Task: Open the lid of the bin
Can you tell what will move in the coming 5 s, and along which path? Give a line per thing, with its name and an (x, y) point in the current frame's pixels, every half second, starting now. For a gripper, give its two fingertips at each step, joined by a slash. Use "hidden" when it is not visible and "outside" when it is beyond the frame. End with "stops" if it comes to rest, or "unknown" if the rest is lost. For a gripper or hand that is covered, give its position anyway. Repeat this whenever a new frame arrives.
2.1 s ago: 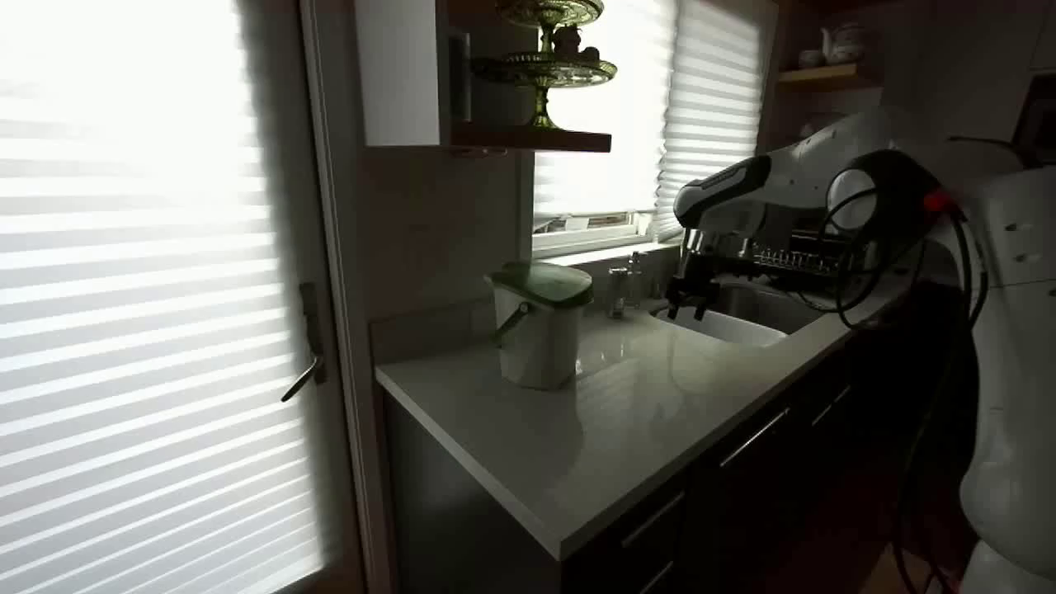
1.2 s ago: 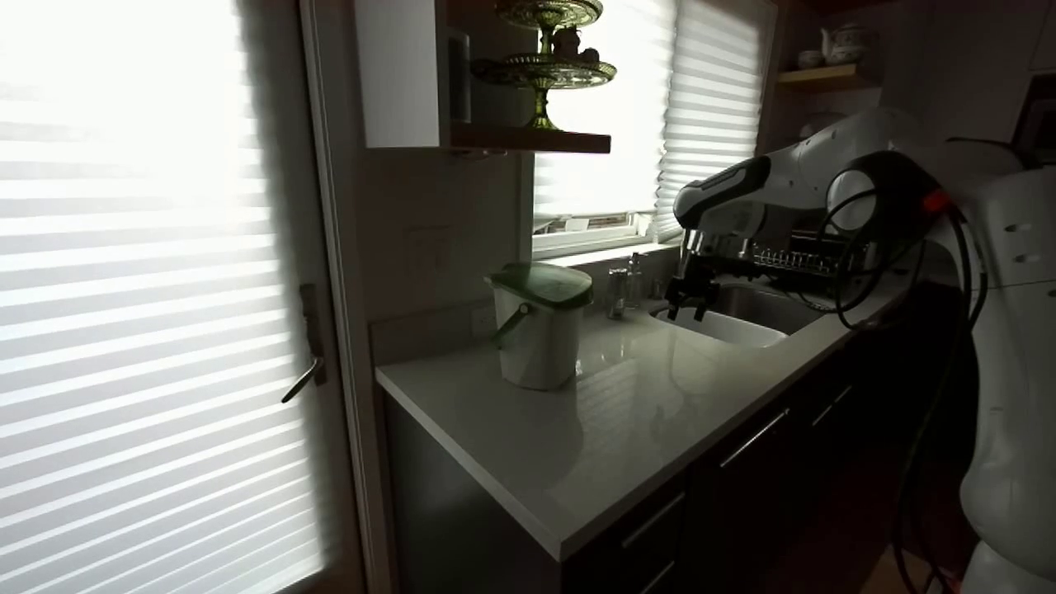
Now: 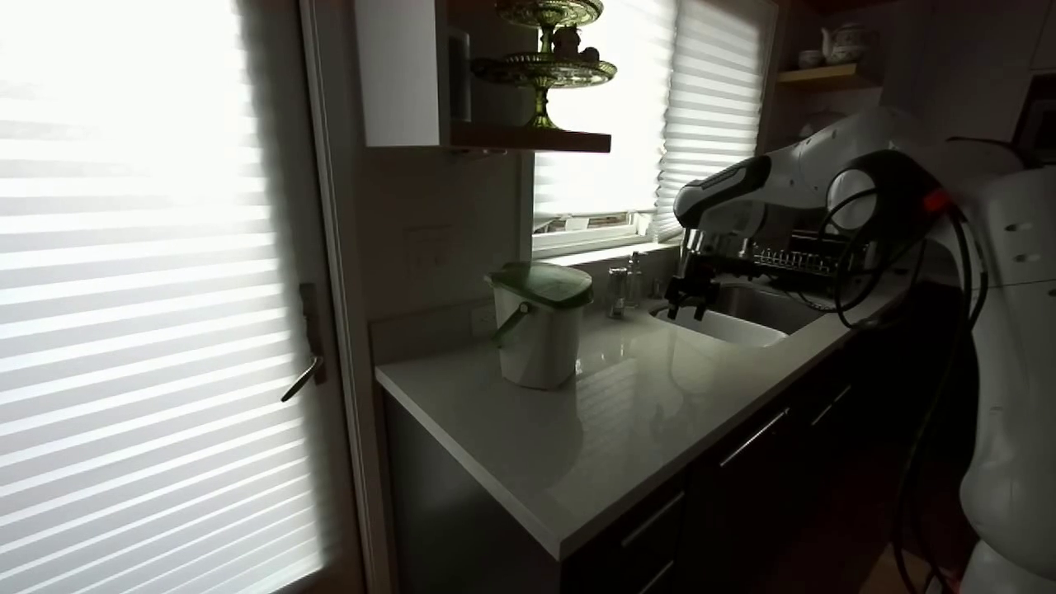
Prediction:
gripper: (698, 320)/(673, 320) (698, 320)/(673, 320) (698, 320)/(673, 320) (680, 331)/(661, 325) (676, 331)/(667, 313) (635, 324)/(626, 297) (631, 326)/(621, 298) (610, 317)/(599, 287) (589, 308)/(580, 273) (589, 306)/(581, 270) (593, 295)/(586, 257)

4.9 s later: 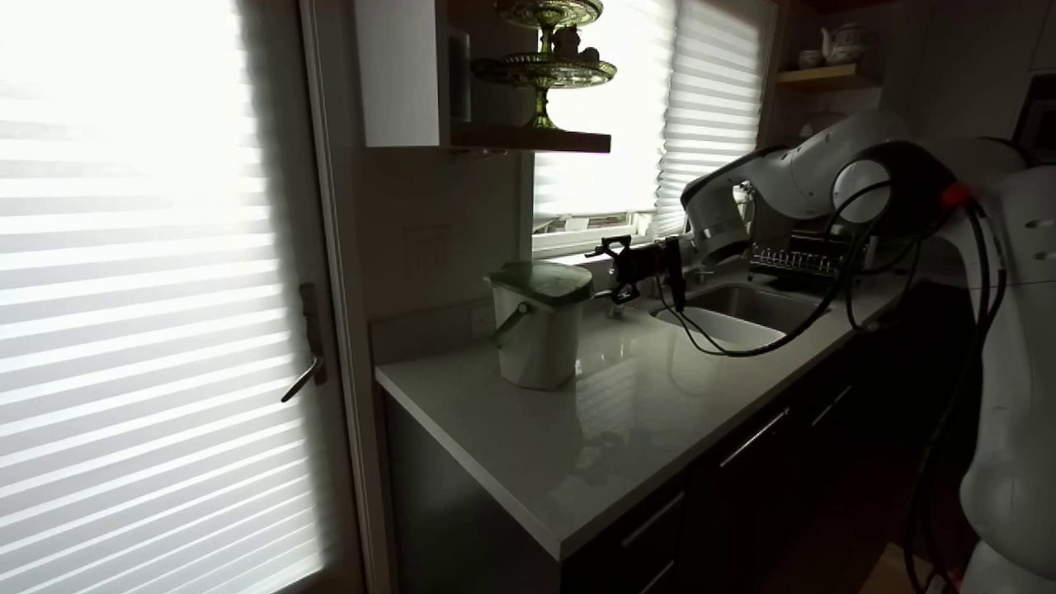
gripper: (593, 298)/(585, 261) (592, 286)/(587, 248) (588, 257)/(590, 217) (584, 223)/(599, 181) (573, 231)/(590, 190) (581, 261)/(583, 222) (602, 288)/(597, 250) (599, 310)/(593, 273) (592, 313)/(586, 276) (586, 309)/(583, 271) (585, 303)/(582, 265)

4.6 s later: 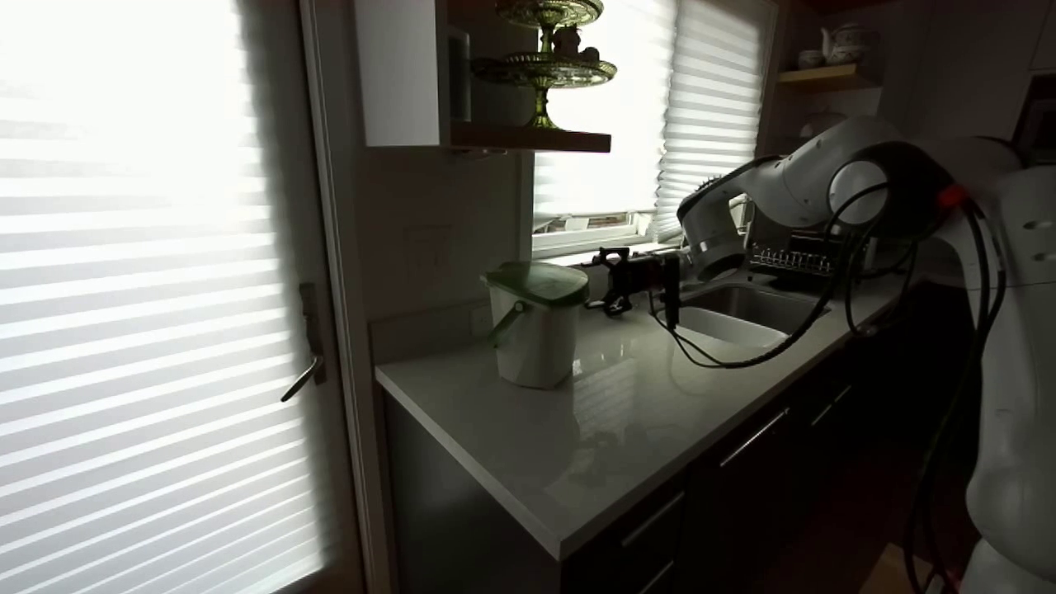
green bin lid: (536, 280) (536, 277) (535, 274) (532, 264) (527, 250) (520, 239) (509, 232) stops
gripper: (585, 308)/(582, 270) (585, 301)/(583, 263) (585, 293)/(584, 256) (573, 267)/(574, 229) (556, 241)/(560, 205) (539, 221)/(550, 194) (523, 196)/(535, 178) (502, 205)/(511, 195) (498, 212)/(505, 207) (512, 213)/(511, 208) (518, 211)/(512, 207)

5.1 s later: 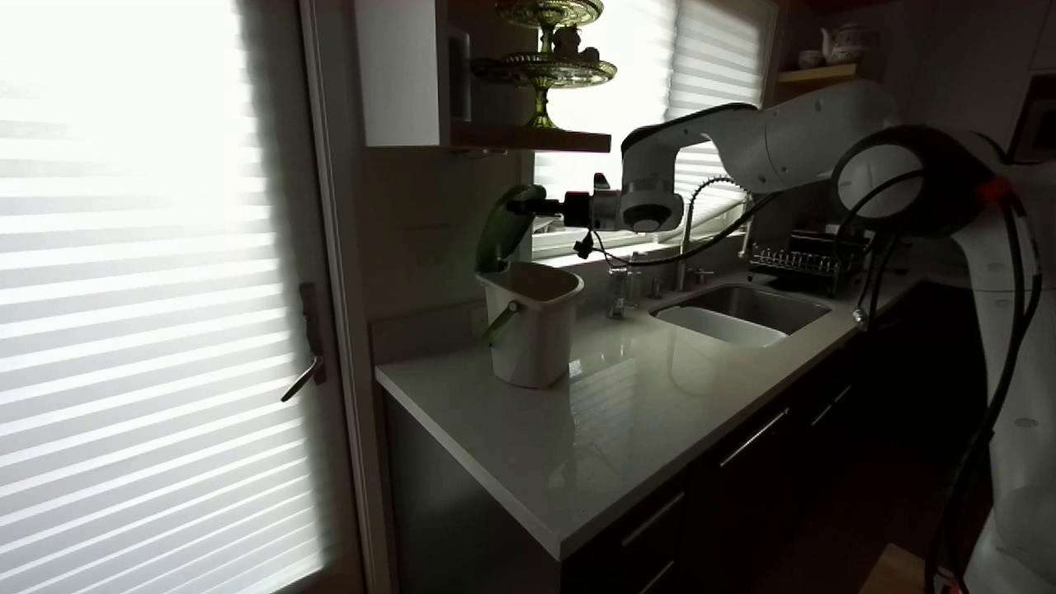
green bin lid: (507, 229) (498, 225) (497, 224) (497, 224) (495, 224) (489, 224) (482, 224) (485, 223) (488, 223) stops
gripper: (513, 211)/(507, 209) (497, 200)/(487, 208) (499, 195)/(488, 206) (500, 195)/(489, 205) (500, 195)/(488, 205) (489, 199)/(475, 209) (480, 197)/(464, 206) (489, 203)/(472, 211) (497, 212)/(479, 217) (504, 217)/(486, 221) (507, 223)/(489, 224)

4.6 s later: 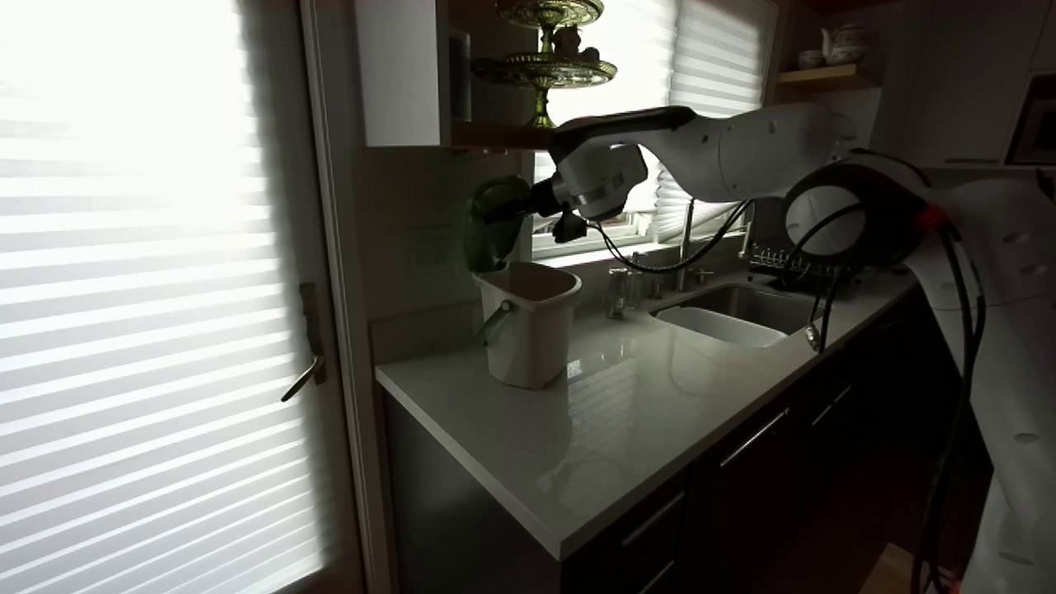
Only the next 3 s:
gripper: (505, 218)/(487, 222) (508, 225)/(490, 225) (524, 234)/(505, 235) (551, 248)/(533, 250) (588, 254)/(570, 254) (630, 185)/(603, 180) (641, 178)/(612, 171)

